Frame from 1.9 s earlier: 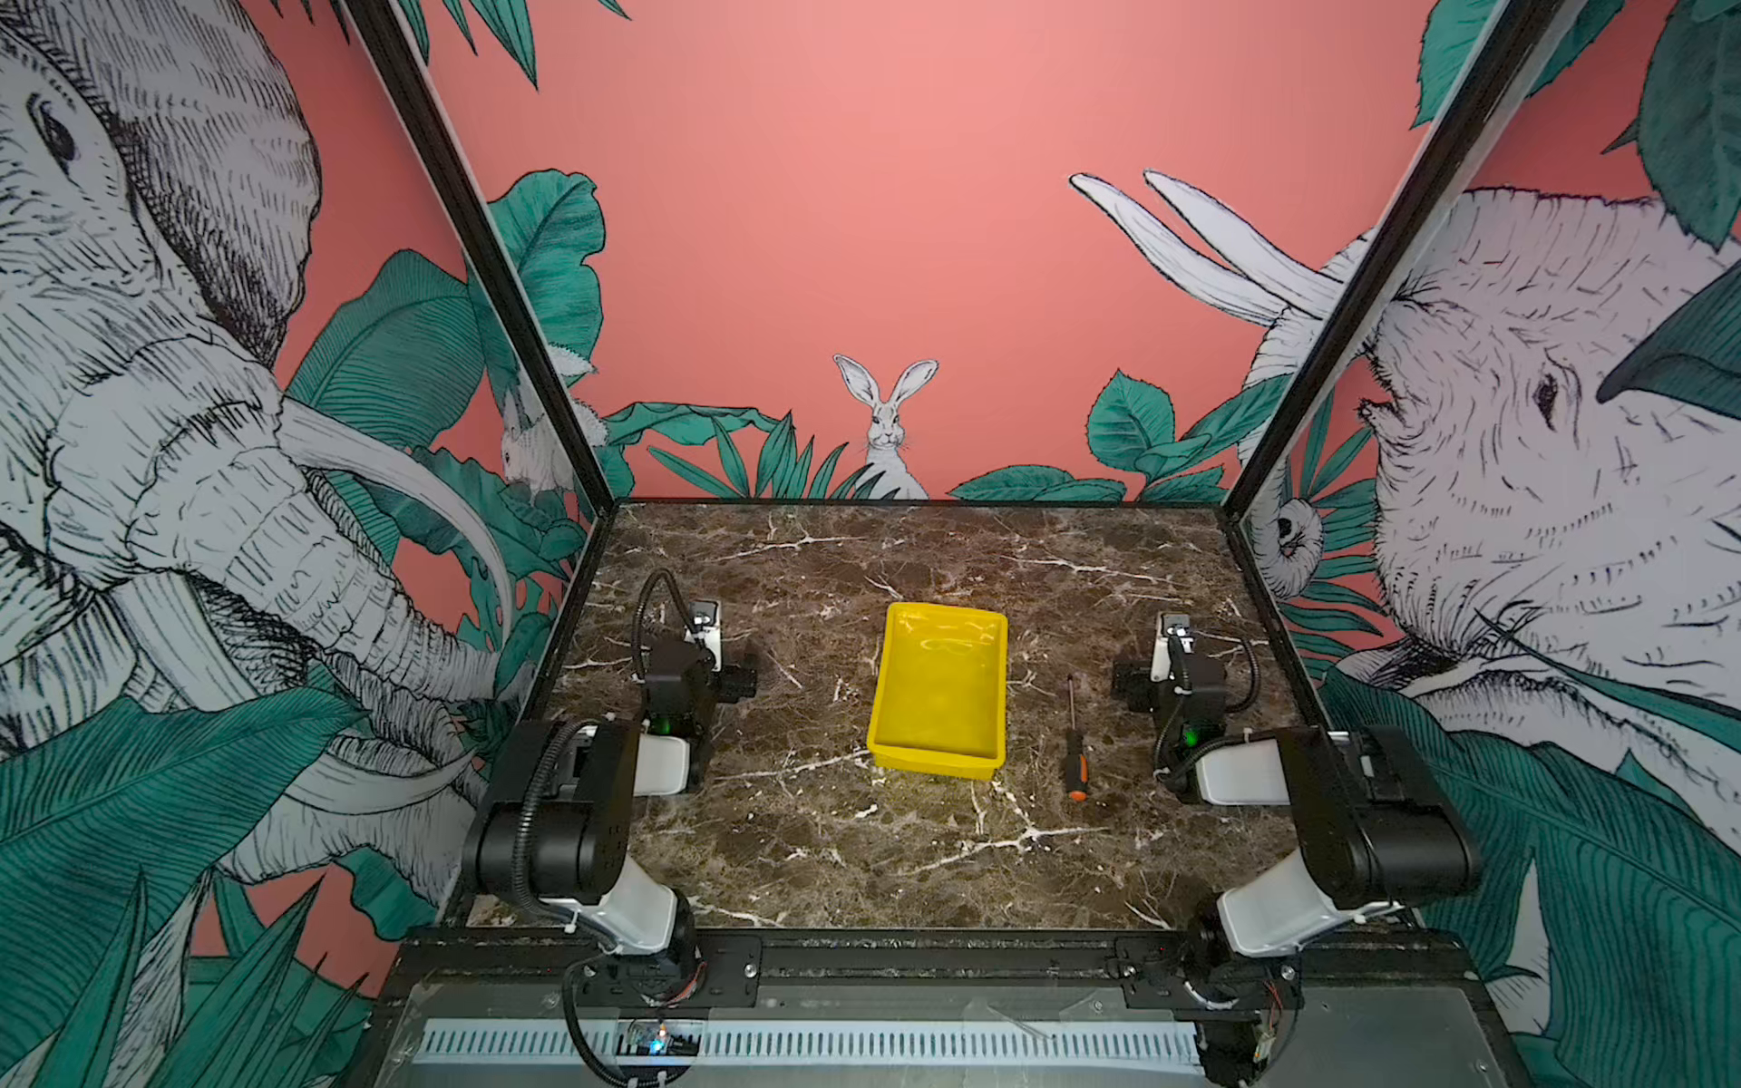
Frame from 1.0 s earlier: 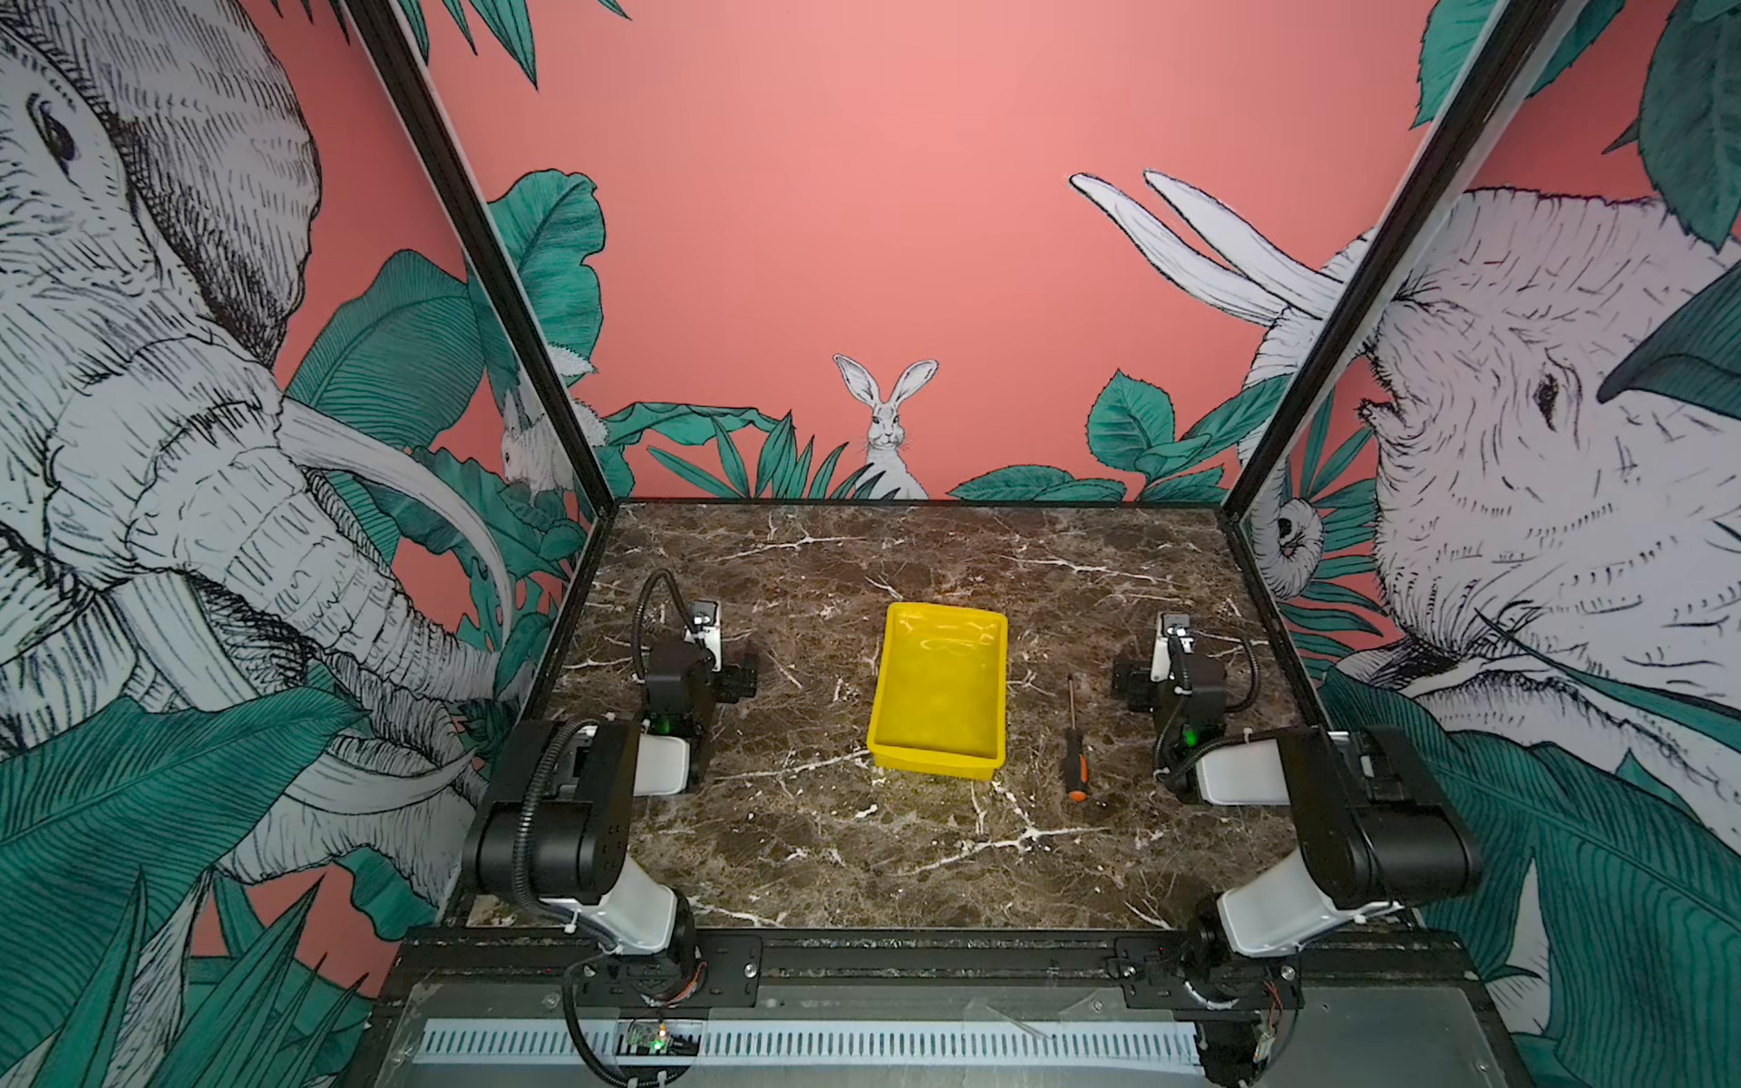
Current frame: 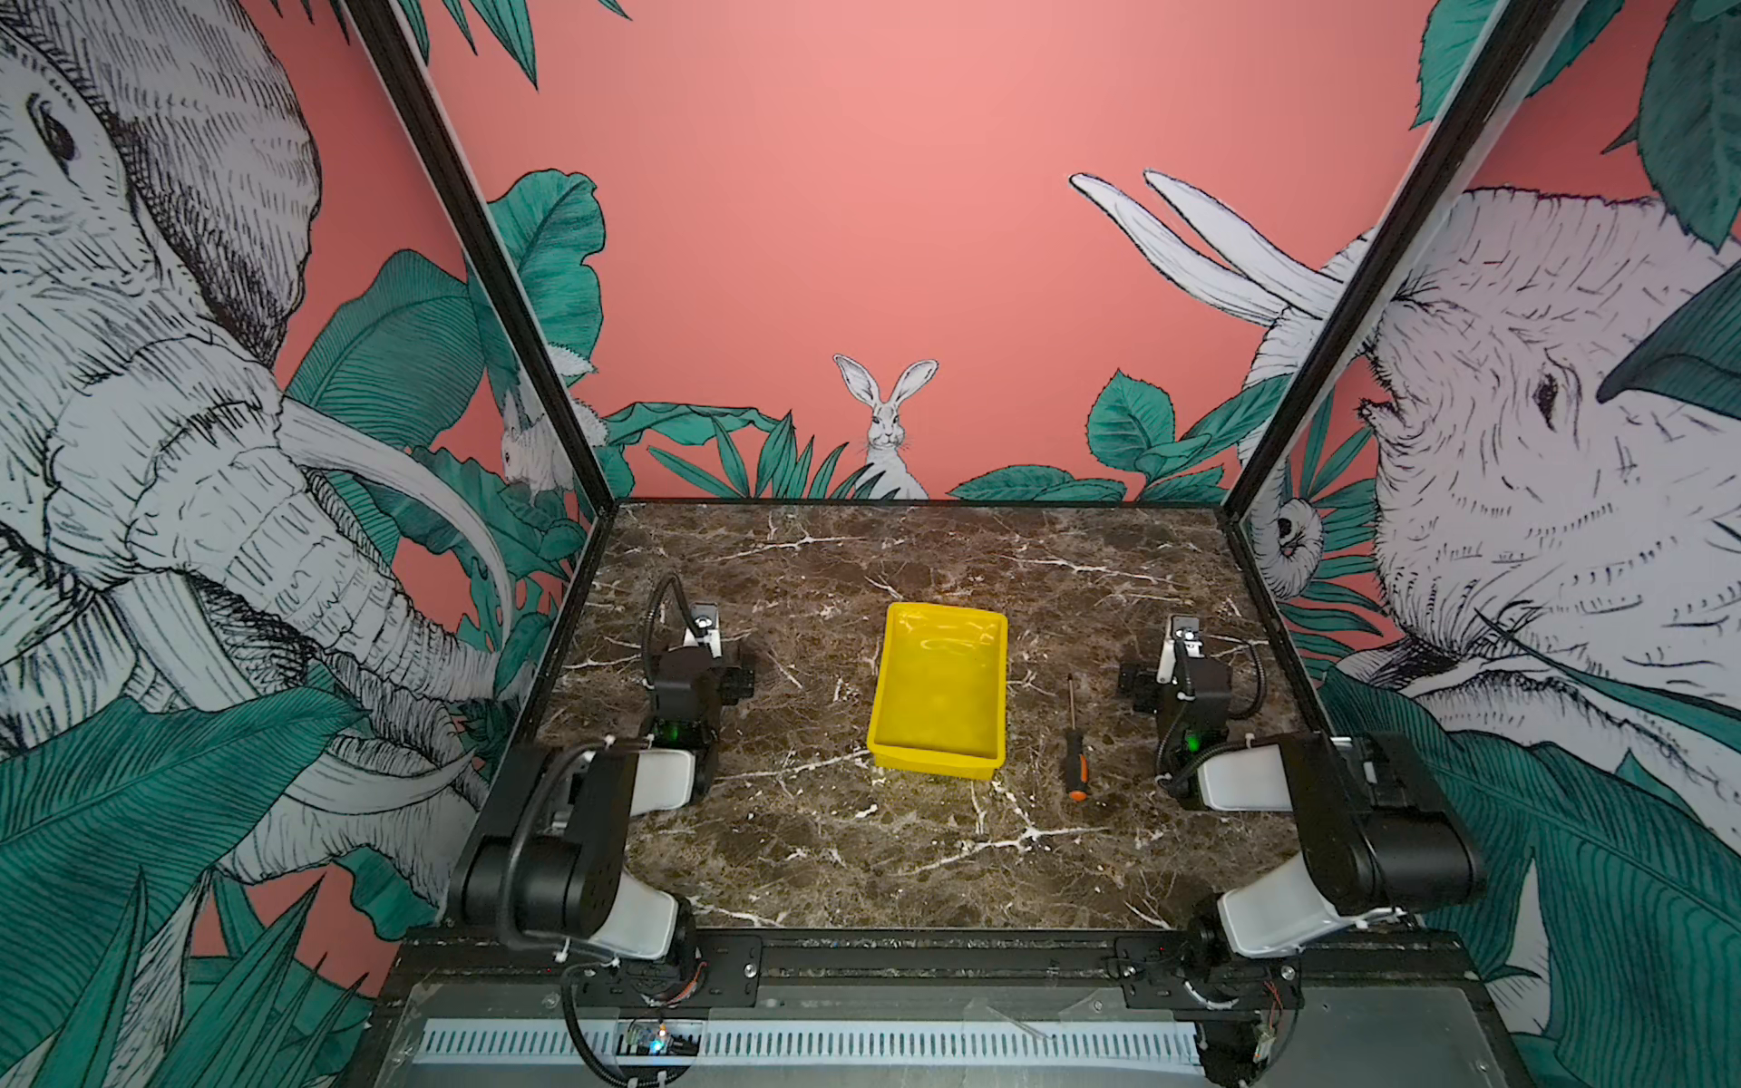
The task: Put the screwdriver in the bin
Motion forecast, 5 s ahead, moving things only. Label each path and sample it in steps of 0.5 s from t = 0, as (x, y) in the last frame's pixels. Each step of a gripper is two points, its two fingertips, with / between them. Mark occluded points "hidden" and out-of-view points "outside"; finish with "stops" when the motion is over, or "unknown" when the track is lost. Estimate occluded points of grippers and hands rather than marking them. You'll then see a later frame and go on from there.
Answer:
left gripper: (696, 615)/(715, 615) (625, 628)/(661, 621) (646, 624)/(687, 620) (729, 607)/(767, 615) (770, 543)/(806, 554) stops
right gripper: (1172, 623)/(1194, 623) (1192, 588)/(1225, 586) (1165, 618)/(1202, 612) (1107, 691)/(1142, 680) (1087, 709)/(1122, 698) (1076, 720)/(1110, 710) (1070, 732)/(1101, 722) (1066, 743)/(1096, 734) (1066, 748)/(1091, 743) (1069, 753)/(1089, 747) (1084, 736)/(1103, 731)

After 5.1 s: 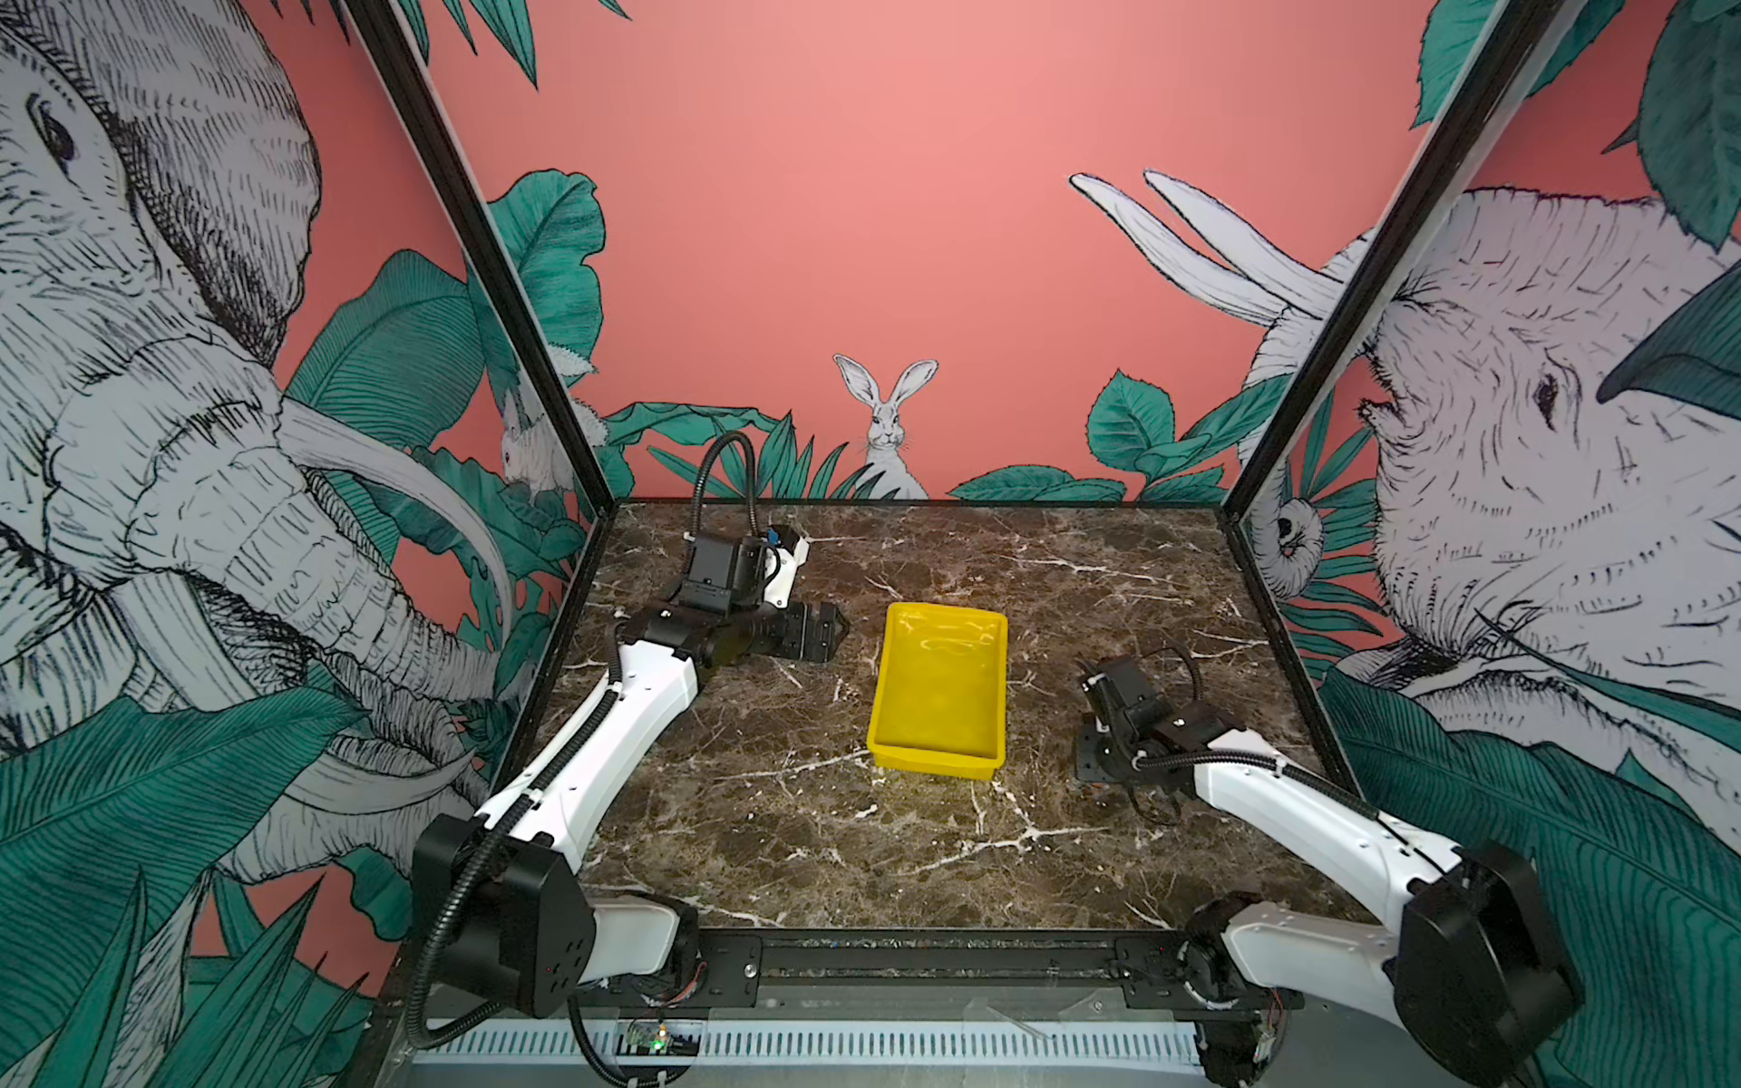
black and orange screwdriver: (1096, 724) (1104, 688) (1002, 667) (946, 667) (922, 683) (921, 690) stops
left gripper: (775, 530)/(808, 541) (770, 530)/(805, 541) (762, 528)/(796, 539) (751, 526)/(784, 536) (737, 522)/(772, 530) (734, 523)/(771, 531) (731, 524)/(769, 532) (728, 526)/(766, 534) (722, 530)/(758, 538) (700, 549)/(733, 554) (697, 595)/(720, 596)
right gripper: (1088, 732)/(1107, 726) (1096, 699)/(1115, 694) (995, 678)/(1014, 670) (941, 679)/(960, 671) (917, 696)/(936, 688) (925, 658)/(947, 648) (932, 621)/(959, 609) (954, 586)/(984, 573) (1032, 567)/(1064, 556) (1110, 564)/(1144, 558) (1115, 581)/(1143, 577)

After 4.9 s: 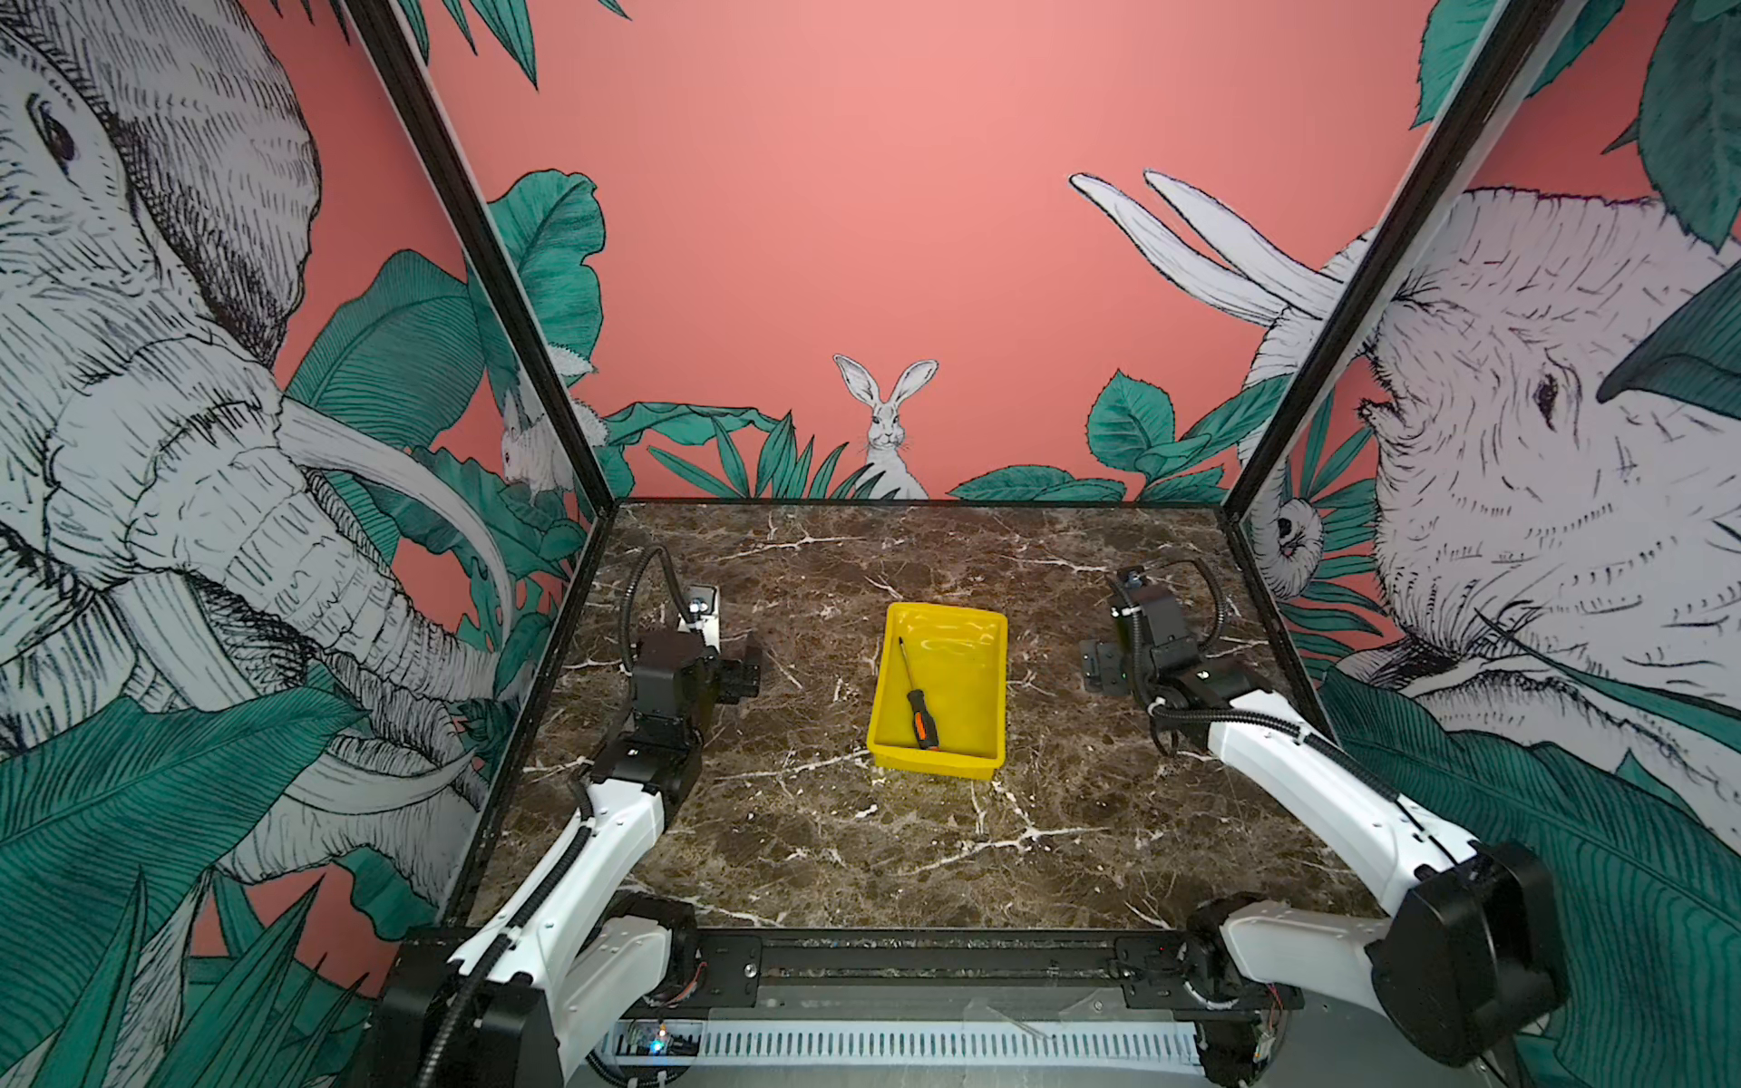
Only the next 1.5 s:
right gripper: (1110, 577)/(1140, 571) (1134, 601)/(1156, 598) (1145, 615)/(1167, 615) (1151, 626)/(1172, 626)

